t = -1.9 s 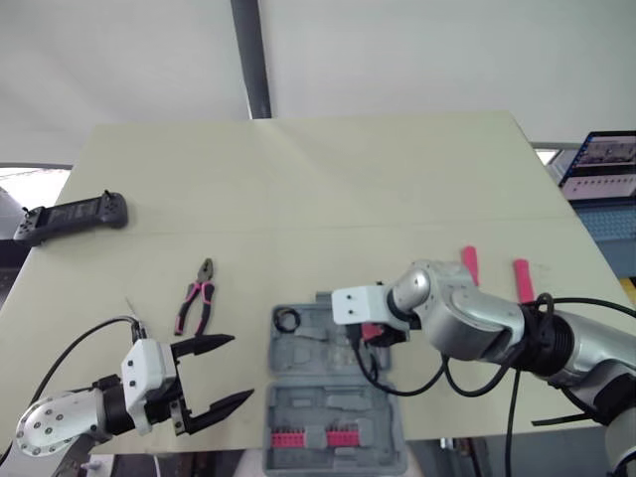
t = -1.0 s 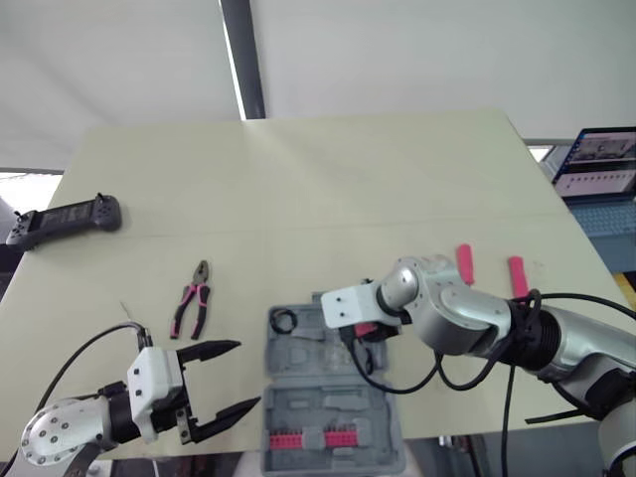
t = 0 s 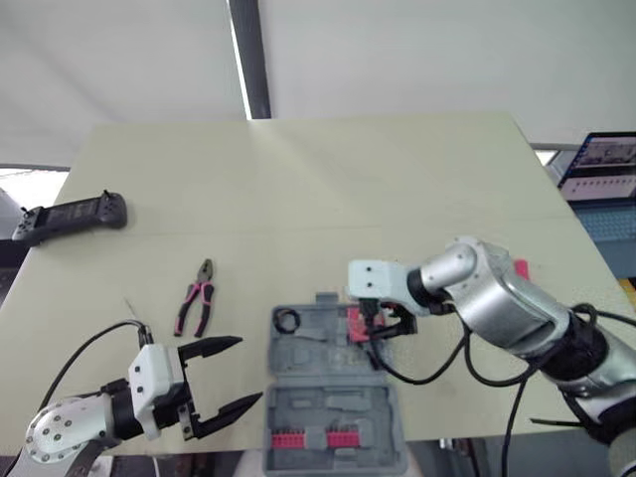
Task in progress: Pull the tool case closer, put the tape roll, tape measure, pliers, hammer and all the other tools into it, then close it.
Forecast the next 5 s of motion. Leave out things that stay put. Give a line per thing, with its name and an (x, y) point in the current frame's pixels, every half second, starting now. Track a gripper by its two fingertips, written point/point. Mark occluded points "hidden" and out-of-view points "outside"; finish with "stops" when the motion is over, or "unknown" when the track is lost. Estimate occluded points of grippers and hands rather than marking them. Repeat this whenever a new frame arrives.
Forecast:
left gripper: (243, 339)/(263, 393) (245, 335)/(265, 389) (242, 335)/(261, 390) (236, 334)/(255, 388) (233, 333)/(253, 386) (234, 331)/(255, 382) (220, 344)/(243, 391) (191, 364)/(217, 407) (218, 353)/(240, 407) (240, 340)/(261, 398) (217, 351)/(249, 391)
right gripper: (363, 303)/(366, 333) (356, 306)/(356, 326) (359, 307)/(357, 325) (361, 311)/(359, 329) (362, 313)/(360, 331) (365, 312)/(362, 330) (402, 328)/(394, 352) (464, 372)/(446, 414) (473, 370)/(456, 411) (469, 366)/(450, 409) (446, 353)/(437, 410)

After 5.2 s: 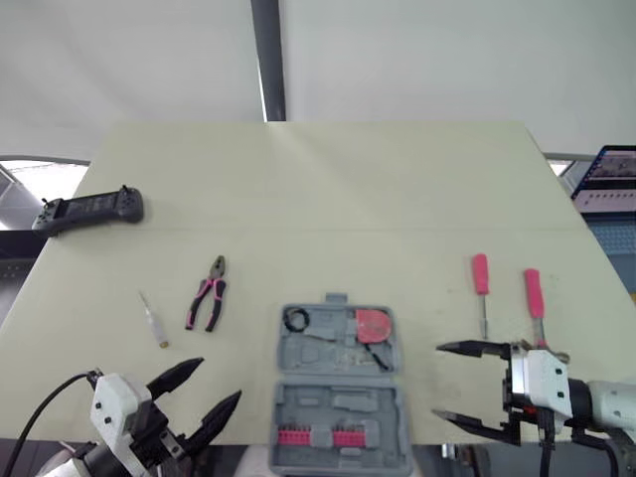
pink and black pliers: (209, 294) (209, 294) (208, 294) (206, 294) (205, 295) (209, 294) (209, 294) (211, 292) (248, 313) (282, 332) (302, 340)
left gripper: (204, 358)/(241, 390) (168, 335)/(212, 347) (161, 321)/(207, 331) (162, 297)/(206, 305) (176, 285)/(213, 292) (189, 293)/(225, 299) (198, 287)/(232, 294) (199, 285)/(225, 290) (249, 302)/(267, 316) (293, 317)/(303, 340) (315, 326)/(318, 355)
right gripper: (435, 348)/(431, 410) (441, 333)/(430, 389) (443, 322)/(426, 374) (443, 320)/(423, 370) (443, 322)/(421, 369) (448, 321)/(425, 368) (450, 321)/(426, 368) (450, 321)/(426, 367) (422, 315)/(405, 367) (392, 312)/(381, 368) (357, 315)/(350, 373)

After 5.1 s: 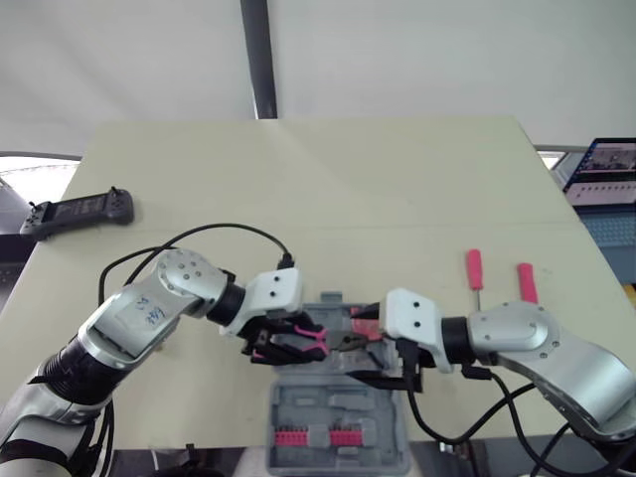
pink and black pliers: (306, 342) (310, 342) (311, 342) (312, 343) (322, 345) (338, 347) (339, 348) (330, 351) (323, 352) stops
left gripper: (319, 328)/(321, 358) (324, 328)/(325, 357) (325, 329)/(326, 358) (323, 321)/(322, 367) (288, 323)/(289, 382) (231, 337)/(239, 398) (200, 343)/(211, 403) (192, 345)/(204, 403) (194, 347)/(207, 404) (199, 346)/(212, 404) (202, 345)/(215, 402)
right gripper: (350, 316)/(344, 374) (345, 325)/(340, 364) (342, 330)/(338, 357) (342, 332)/(338, 356) (353, 334)/(350, 359) (371, 337)/(370, 363) (369, 335)/(369, 361) (358, 337)/(358, 359) (351, 339)/(351, 360) (348, 343)/(347, 361) (346, 347)/(345, 361)

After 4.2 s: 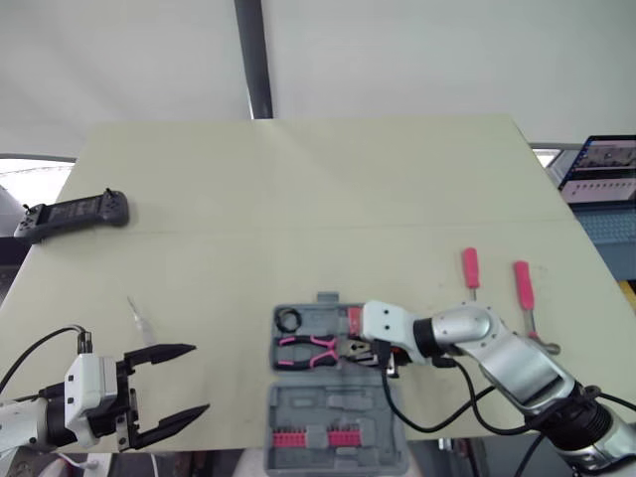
left gripper: (197, 347)/(210, 404) (200, 346)/(213, 403) (203, 344)/(216, 402) (206, 343)/(220, 400) (207, 347)/(220, 405) (209, 351)/(221, 410) (211, 353)/(222, 413) (213, 353)/(224, 414) (213, 353)/(225, 413) (211, 353)/(224, 410) (198, 351)/(216, 399)
right gripper: (349, 340)/(349, 361) (347, 345)/(346, 361) (345, 349)/(344, 361) (343, 354)/(342, 361) (333, 355)/(332, 362) (324, 357)/(323, 363) (318, 358)/(318, 364) (316, 358)/(315, 364) (318, 359)/(317, 365) (346, 355)/(343, 370) (420, 348)/(409, 392)

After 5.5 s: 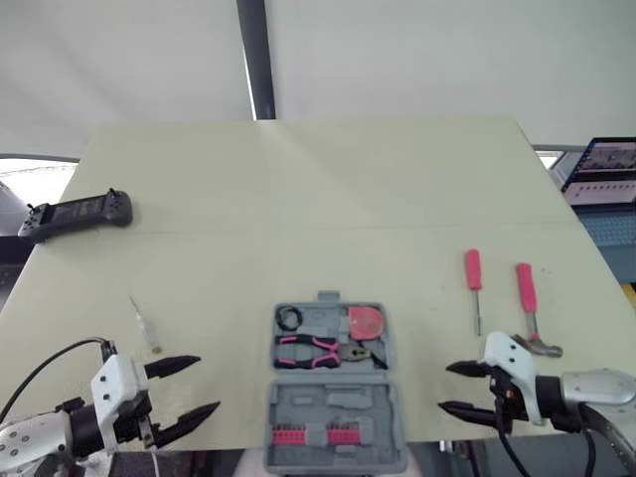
pink tape measure: (366, 323) (367, 323) (366, 322) (366, 321) (368, 318) (369, 315) (369, 310) (367, 302) (364, 295) (362, 291) (360, 289)
pink and black pliers: (322, 352) (323, 352) (322, 351) (322, 349) (323, 346) (324, 342) (325, 337) (324, 330) (324, 324) (322, 320) (321, 317)
grey tool case: (334, 388) (335, 388) (334, 388) (334, 386) (335, 382) (336, 377) (337, 371) (337, 362) (338, 354) (336, 348) (335, 345)
left gripper: (201, 359)/(221, 401) (224, 372)/(228, 382) (244, 379)/(245, 382) (257, 376)/(258, 379) (267, 370)/(268, 373) (277, 364)/(277, 366) (284, 357)/(284, 360) (284, 350)/(284, 353) (285, 344)/(285, 347) (283, 340)/(283, 343) (283, 337)/(283, 340)
right gripper: (445, 368)/(437, 403) (430, 374)/(429, 384) (410, 373)/(410, 377) (399, 371)/(399, 374) (394, 368)/(394, 371) (389, 365)/(389, 368) (385, 359)/(385, 362) (384, 349)/(384, 352) (383, 340)/(383, 343) (381, 334)/(381, 337) (380, 331)/(380, 334)

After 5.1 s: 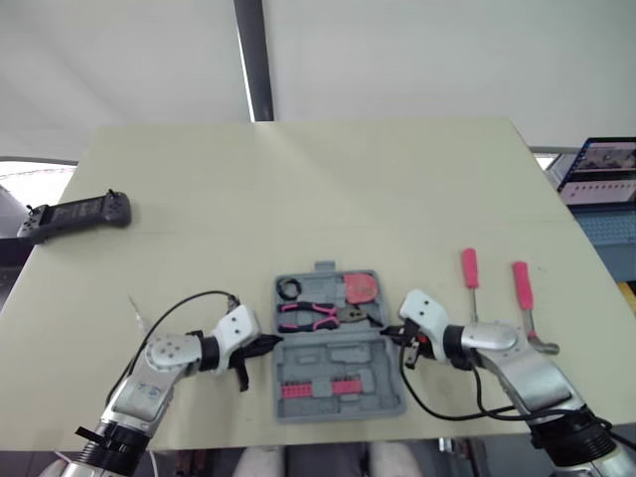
left gripper: (283, 337)/(283, 340) (282, 335)/(282, 338) (275, 334)/(275, 338) (258, 333)/(260, 338) (219, 339)/(229, 353) (182, 367)/(211, 407) (174, 370)/(202, 418) (161, 362)/(194, 390) (147, 354)/(187, 363) (136, 342)/(180, 334) (119, 334)/(166, 318)
right gripper: (380, 331)/(380, 334) (378, 329)/(378, 332) (381, 330)/(381, 333) (396, 336)/(396, 339) (443, 359)/(440, 369) (472, 360)/(458, 400) (481, 344)/(465, 390) (467, 338)/(454, 387) (453, 332)/(442, 384) (444, 327)/(433, 381) (445, 320)/(433, 374)

